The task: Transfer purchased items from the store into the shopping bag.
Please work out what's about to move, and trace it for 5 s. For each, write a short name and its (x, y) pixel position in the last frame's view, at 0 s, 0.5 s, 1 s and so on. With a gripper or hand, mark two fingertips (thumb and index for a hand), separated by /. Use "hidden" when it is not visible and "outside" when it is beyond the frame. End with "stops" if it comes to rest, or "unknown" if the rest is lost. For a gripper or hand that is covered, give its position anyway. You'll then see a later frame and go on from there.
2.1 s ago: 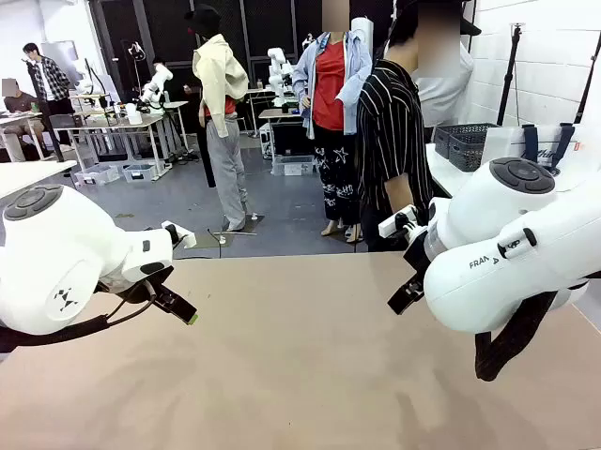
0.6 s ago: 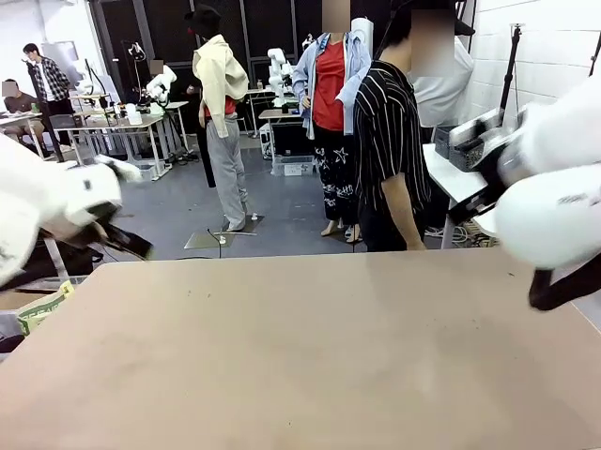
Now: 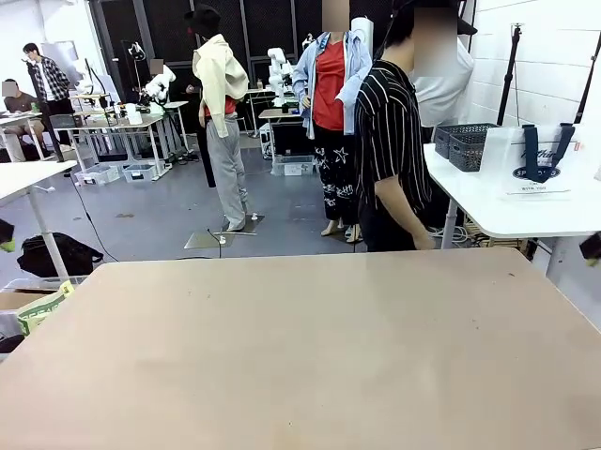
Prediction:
white tote bag with navy handles: (543, 161) (543, 161) (543, 161) (527, 153) (495, 142) (451, 139) (392, 152) (333, 171) (294, 201) (288, 248) (281, 294)
hand on the left: (436, 247)/(431, 258) (469, 186)/(474, 192) (489, 167)/(503, 171) (477, 161)/(491, 165) (445, 154)/(458, 156) (400, 155)/(413, 156) (352, 162)/(361, 166) (313, 170)/(316, 178) (289, 182)/(287, 194) (287, 203)/(282, 214) (285, 223)/(277, 235)
hand on the right: outside outside outside outside outside (405, 226)/(410, 232) (389, 235)/(394, 241) (377, 244)/(382, 250) (369, 251)/(375, 256) stops
robot's left gripper: (24, 242)/outside (10, 254)/outside (11, 249)/outside stops
robot's right gripper: outside/(592, 262) outside/(599, 277) stops

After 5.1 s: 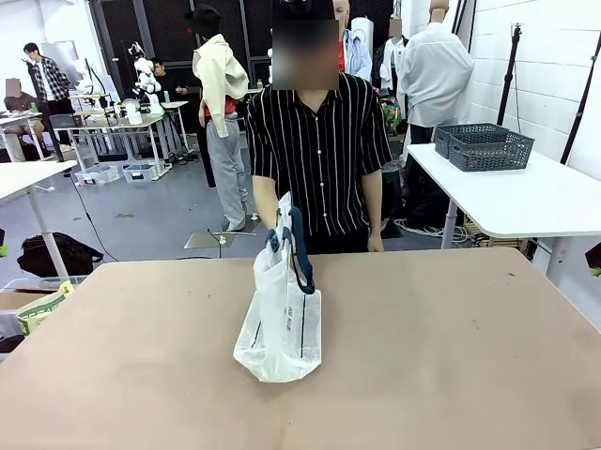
hand on the left: (285, 227)/(276, 239) (275, 236)/(268, 248) (266, 245)/(260, 257) (262, 248)/(256, 260) (263, 246)/(259, 258) (282, 244)/(277, 256) (328, 254)/(323, 265) (372, 247)/(367, 259) (406, 234)/(400, 246) (423, 211)/(415, 223) (440, 189)/(431, 200)
hand on the right: (370, 252)/(377, 260) (368, 253)/(374, 261) (365, 255)/(371, 262) (364, 253)/(370, 260) (363, 251)/(370, 257) (364, 247)/(369, 251) (364, 236)/(368, 242) outside outside outside outside
robot's left gripper: (10, 249)/outside (10, 249)/outside (13, 248)/outside (134, 176)/(95, 166) (220, 161)/(189, 153) (221, 162)/(190, 154) (275, 163)/(246, 157) (294, 192)/(267, 187) (287, 196)/(260, 191) (285, 210)/(258, 205) (287, 217)/(260, 212)
robot's right gripper: outside outside outside/(599, 275) (570, 192)/(519, 199) (480, 173)/(436, 182) (484, 174)/(439, 182) (373, 199)/(327, 200) (317, 229)/(272, 227) (313, 249)/(268, 250) (312, 253)/(267, 255) (311, 258)/(266, 260)

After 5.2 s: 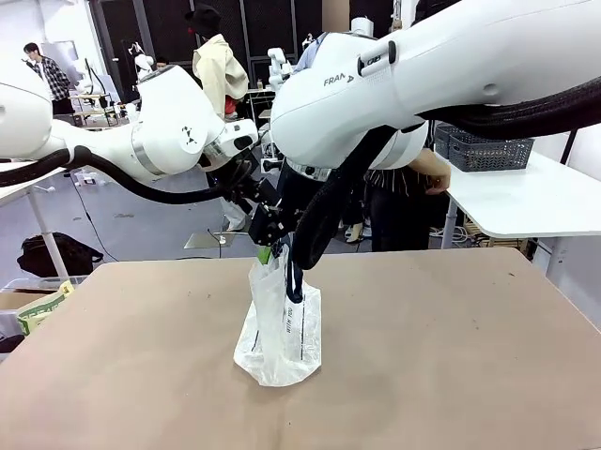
white tote bag with navy handles: (279, 307) (279, 306) (278, 306) (279, 306) (280, 305) (270, 298) (253, 289) (236, 280) (230, 283) (225, 285) (220, 290)
dark gray plastic basket: (490, 150) (490, 150) (487, 152) (480, 157) (478, 155) (470, 154) (459, 155) (448, 156) (424, 174) (400, 192) (387, 212)
brown spiral notebook: hidden hidden hidden hidden hidden hidden hidden hidden hidden (392, 199) (389, 211)
hand on the left: (447, 180)/(437, 191) (488, 146)/(496, 151) (493, 146)/(508, 149) (479, 152)/(493, 161) (473, 152)/(488, 163) (463, 150)/(475, 162) (447, 149)/(454, 160) (431, 148)/(434, 159) outside outside outside
robot's left gripper: (286, 217)/(260, 212) (285, 217)/(258, 211) (283, 215)/(256, 208) (281, 218)/(255, 211) (279, 219)/(262, 214) (274, 220)/(270, 218) (252, 209)/(252, 209) (178, 225)/(178, 225) (147, 229)/(147, 229) stops
robot's right gripper: (311, 257)/(266, 260) (312, 243)/(266, 246) (316, 256)/(272, 257) (314, 261)/(277, 264) (302, 266)/(288, 267) (295, 266)/(295, 266) (307, 258)/(306, 258) stops

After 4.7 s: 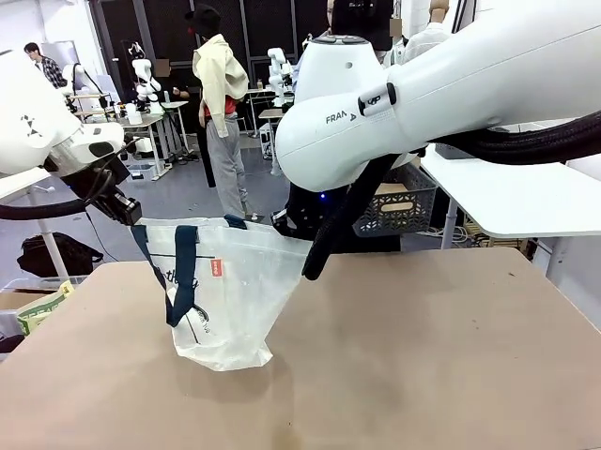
white tote bag with navy handles: (223, 286) (219, 293) (216, 301) stops
dark gray plastic basket: (391, 199) (385, 220) (380, 244) (383, 271) (386, 283) stops
brown spiral notebook: (392, 199) (387, 219) (384, 242) (388, 271) (393, 283) (393, 283) (393, 283) (393, 283) (393, 283) (392, 279) (384, 260)
hand on the left: outside outside outside outside (332, 232)/(327, 244) (332, 232)/(327, 244) (332, 232)/(327, 244) (332, 232)/(327, 244) (353, 237)/(347, 252) (383, 249)/(373, 267) (381, 255)/(365, 268)
hand on the right: outside outside (405, 190)/(414, 205) (407, 216)/(417, 227) (414, 228)/(424, 238) stops
robot's left gripper: (149, 232)/(149, 232) (150, 232)/(150, 232) (154, 244)/(154, 244) stops
robot's right gripper: (306, 256)/(305, 256) (306, 257)/(305, 257) (288, 276)/(287, 277) stops

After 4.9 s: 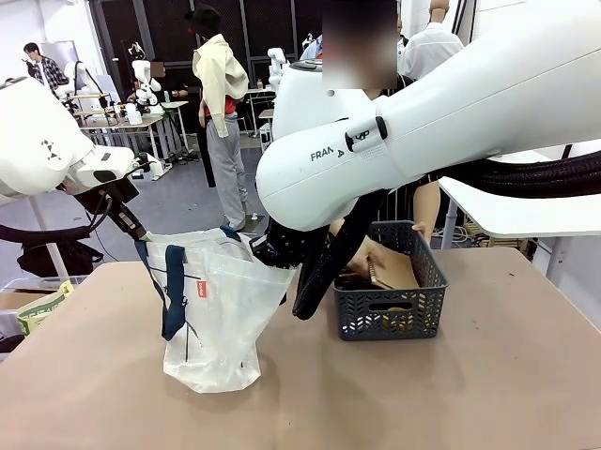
brown spiral notebook: (391, 270) (358, 220) (244, 157) (216, 179) (212, 223) (217, 292) (223, 316) stops
black stapler: (370, 300) (370, 300) (370, 300) (370, 300) (370, 300) (370, 300) (370, 300) (370, 300) (370, 300) (367, 285) (335, 236)
hand on the left: (385, 264)/(369, 278) (365, 216)/(347, 228) (246, 150)/(233, 157) (216, 164)/(206, 176) (202, 212)/(199, 224) (199, 240)/(185, 247) (231, 215)/(212, 215) (384, 262)/(374, 270) (386, 283)/(375, 290) (389, 278)/(377, 285) (362, 233)/(351, 237)

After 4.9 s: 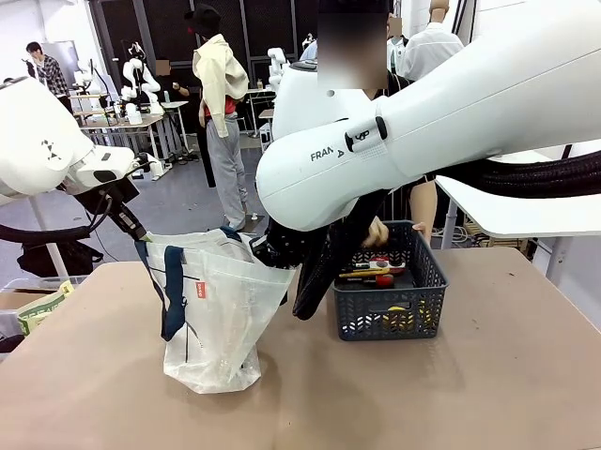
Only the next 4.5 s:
black stapler: (353, 242) (262, 211) (216, 220) (198, 235) hidden hidden hidden hidden hidden hidden
red and black utility knife: (366, 281) (366, 281) (366, 281) (366, 281) (366, 281) (366, 281) (366, 281) (366, 281) (368, 269) hidden
red and white stationery tool: (381, 265) (381, 265) (381, 265) (381, 265) (381, 265) (381, 265) (381, 265) (378, 266) (382, 261) (374, 212)
hand on the left: (386, 239)/(376, 244) (265, 207)/(253, 209) (220, 214)/(203, 227) (214, 241)/(199, 254) (224, 232)/(202, 248) outside (396, 283)/(380, 286) (395, 283)/(378, 286) (392, 280)/(375, 281) (382, 228)/(365, 228)

